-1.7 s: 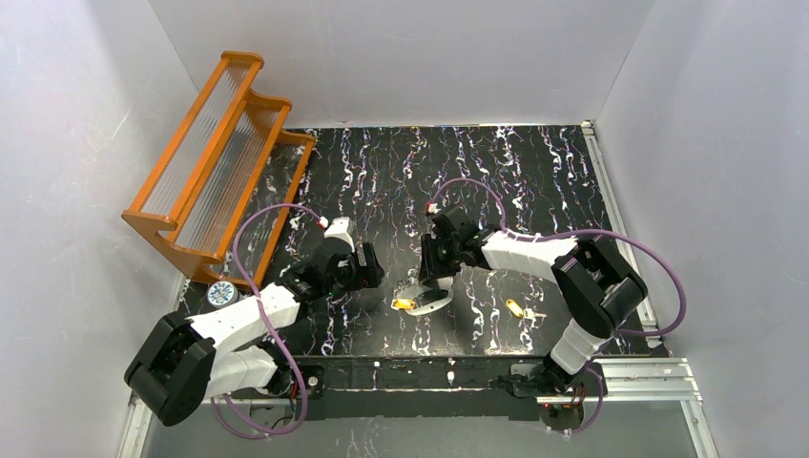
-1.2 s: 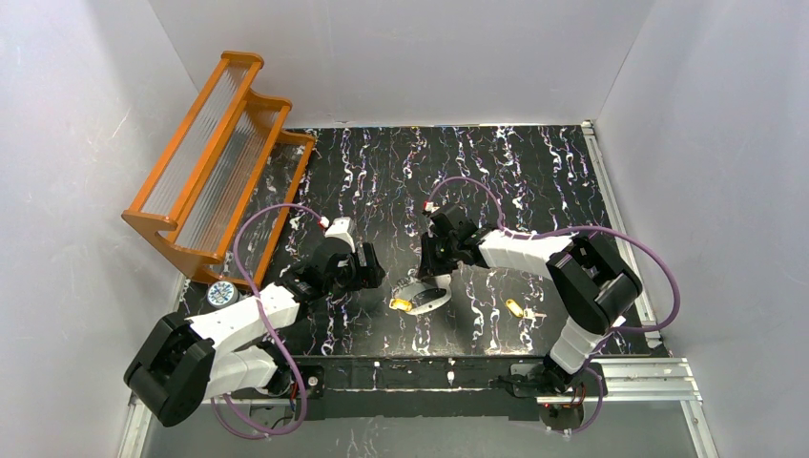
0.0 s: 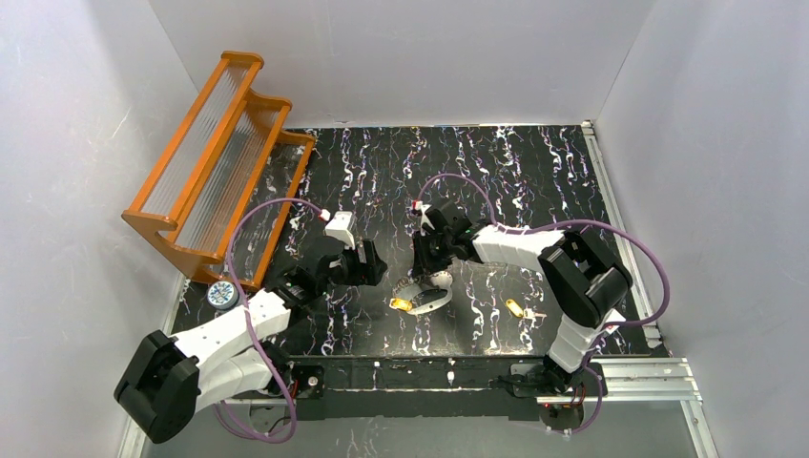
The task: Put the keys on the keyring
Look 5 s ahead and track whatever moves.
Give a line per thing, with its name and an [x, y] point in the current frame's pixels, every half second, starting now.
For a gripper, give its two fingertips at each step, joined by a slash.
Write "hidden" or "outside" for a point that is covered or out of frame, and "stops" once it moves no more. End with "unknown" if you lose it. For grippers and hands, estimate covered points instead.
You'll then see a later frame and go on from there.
large flat metal keyring: [423, 295] [422, 295] [425, 282] [425, 288] [425, 289] [421, 287] [418, 292] [410, 289] [401, 288] [393, 288] [393, 288]
key with yellow tag: [401, 304] [397, 307] [401, 301] [418, 316] [436, 322] [420, 326] [403, 322] [415, 324] [393, 325] [372, 325] [372, 325]
robot's left gripper: [358, 261]/[385, 263] [361, 254]/[387, 261] [385, 252]/[396, 268] [405, 265]/[410, 286] [419, 285]/[420, 293] [420, 290]/[421, 304] [398, 260]/[406, 277] [382, 259]/[396, 277] [351, 257]/[384, 278] [329, 262]/[365, 267] [338, 275]/[370, 275]
robot's right gripper: [413, 274]/[417, 273] [416, 273]/[416, 273] [421, 265]/[421, 265] [421, 280]/[421, 280] [419, 279]/[419, 279] [417, 272]/[417, 272] [419, 282]/[419, 282] [403, 279]/[404, 271] [398, 271]/[411, 244] [401, 259]/[422, 242] [405, 260]/[421, 252]

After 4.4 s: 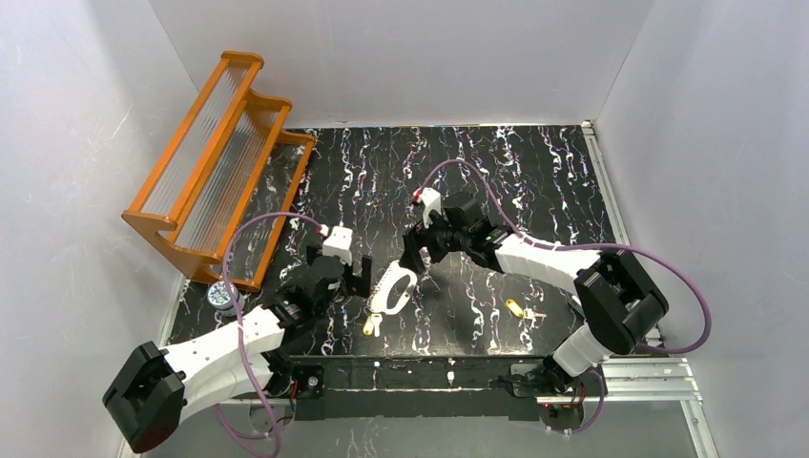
large flat metal keyring: [393, 288] [393, 288] [393, 288] [393, 287] [392, 285] [392, 281] [397, 277] [407, 292] [402, 287] [410, 274] [409, 279]
key with yellow tag: [372, 325] [372, 325] [372, 325] [372, 325] [372, 326] [371, 322] [371, 309] [378, 312] [378, 310] [389, 306] [395, 309]
robot's left gripper: [333, 261]/[370, 269] [336, 274]/[370, 274] [359, 270]/[380, 272] [373, 272]/[381, 274] [381, 275]/[382, 275] [381, 259]/[383, 260] [386, 260]/[387, 261] [395, 280]/[395, 282] [392, 277]/[393, 279] [401, 260]/[403, 261] [405, 263]/[406, 265]
robot's right gripper: [400, 262]/[420, 243] [406, 259]/[423, 250] [396, 274]/[397, 273] [395, 276]/[395, 276] [397, 275]/[398, 275] [394, 255]/[405, 246] [408, 264]/[416, 242] [416, 279]/[419, 249] [421, 284]/[424, 247] [421, 284]/[422, 257] [415, 281]/[415, 264]

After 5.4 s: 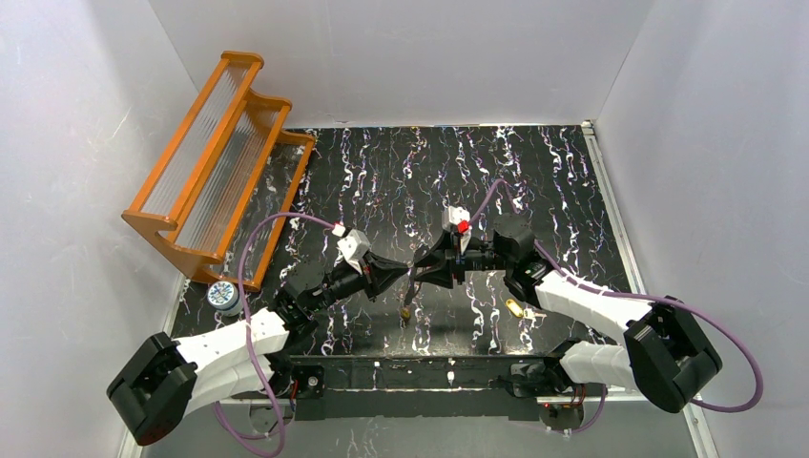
large flat metal keyring: [412, 283] [410, 283] [408, 283] [405, 284] [404, 283] [419, 290] [423, 294] stops
key with yellow tag: [406, 314] [401, 312] [394, 310] [386, 308] [383, 308] [401, 322] [399, 325] stops
robot's left gripper: [408, 266]/[409, 267] [407, 264]/[408, 266] [407, 262]/[408, 264] [408, 267]/[409, 268] [409, 266]/[410, 268] [399, 252]/[410, 267] [402, 259]/[411, 275] [409, 257]/[418, 271] [396, 261]/[407, 274] [411, 266]/[420, 278] [408, 261]/[417, 274]
robot's right gripper: [413, 276]/[414, 264] [415, 270]/[416, 256] [416, 274]/[416, 262] [413, 270]/[413, 258] [410, 269]/[410, 266] [414, 273]/[414, 273] [418, 279]/[418, 279] stops

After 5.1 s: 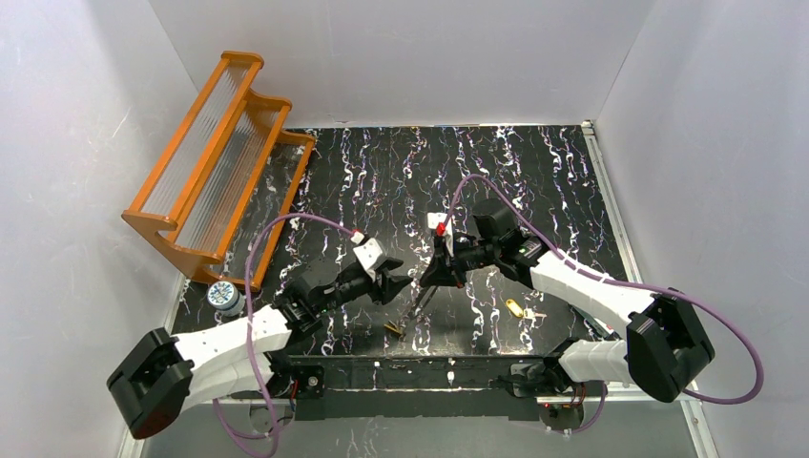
key with yellow tag: [394, 329] [395, 327] [395, 326] [396, 325] [403, 325] [430, 332] [423, 331] [421, 334] [416, 334] [403, 333] [407, 334]
robot's left gripper: [404, 262]/[413, 276] [411, 281]/[415, 295] [416, 286]/[418, 296] [420, 284]/[422, 291] [421, 285]/[421, 287] [416, 287]/[416, 289] [413, 282]/[413, 284] stops
robot's right gripper: [419, 282]/[419, 282] [419, 282]/[419, 282] [419, 282]/[419, 282] [419, 282]/[419, 282] [419, 286]/[419, 279] [416, 274]/[418, 253] [421, 282]/[421, 271] [432, 289]/[431, 284] [428, 294]/[425, 281] [419, 286]/[417, 278] [412, 291]/[411, 285]

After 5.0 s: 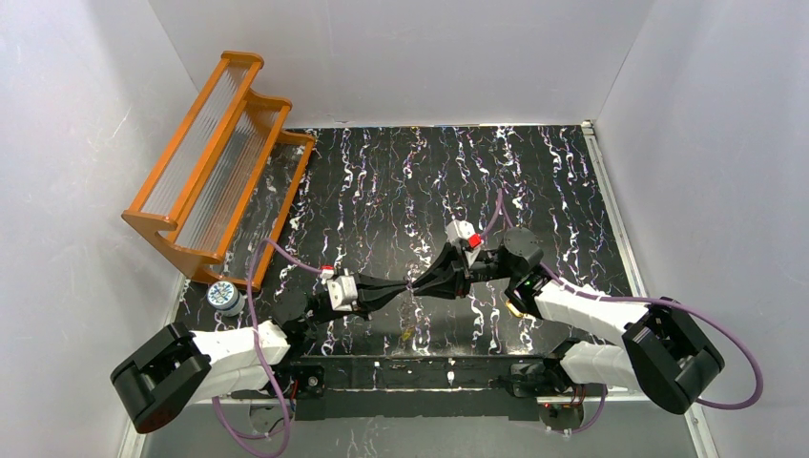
key with yellow tag: [407, 334] [425, 320] [418, 323] [411, 325] [401, 329] [413, 338] stops
robot's left gripper: [409, 283]/[410, 285] [408, 280]/[409, 282] [404, 271]/[409, 284] [398, 258]/[411, 274] [379, 268]/[389, 278] [392, 278]/[396, 289] [397, 286]/[400, 295] [399, 289]/[401, 298] [401, 288]/[403, 294] [406, 291]/[407, 296] [407, 292]/[408, 294]
robot's right gripper: [412, 291]/[411, 285] [410, 291]/[408, 280] [406, 276]/[406, 276] [403, 280]/[403, 280] [400, 275]/[400, 275] [402, 287]/[402, 287] [405, 290]/[405, 290] stops

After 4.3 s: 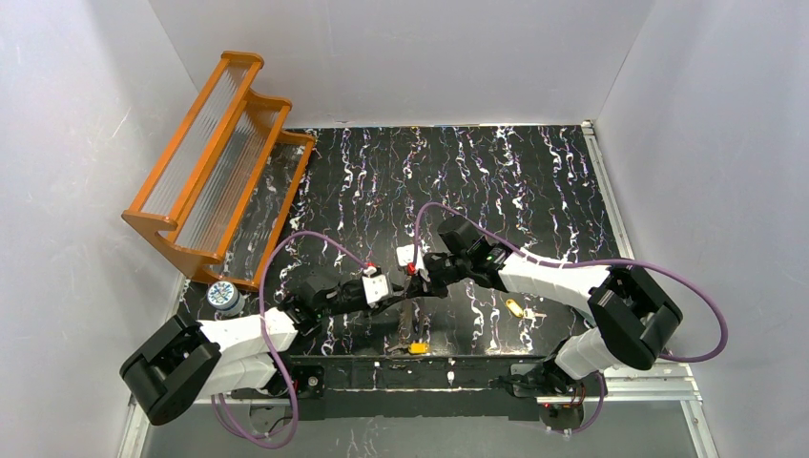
large flat metal keyring: [408, 311] [406, 305] [404, 299] [397, 291] [402, 296] [406, 297] [405, 292] [404, 289] [403, 292] [404, 298] [407, 301]
robot's left gripper: [404, 289]/[406, 297] [407, 293]/[408, 295] [402, 284]/[403, 286] [401, 283]/[402, 285] [403, 284]/[404, 286] [403, 286]/[404, 288] [400, 282]/[404, 293] [394, 274]/[401, 287] [392, 274]/[398, 287] [399, 277]/[401, 282] [404, 280]/[404, 282]
robot's right gripper: [406, 296]/[406, 296] [407, 296]/[407, 296] [414, 306]/[413, 284] [410, 293]/[410, 282] [407, 292]/[407, 282] [406, 289]/[406, 289] [404, 284]/[404, 284] [408, 278]/[408, 278] [406, 280]/[406, 280] stops

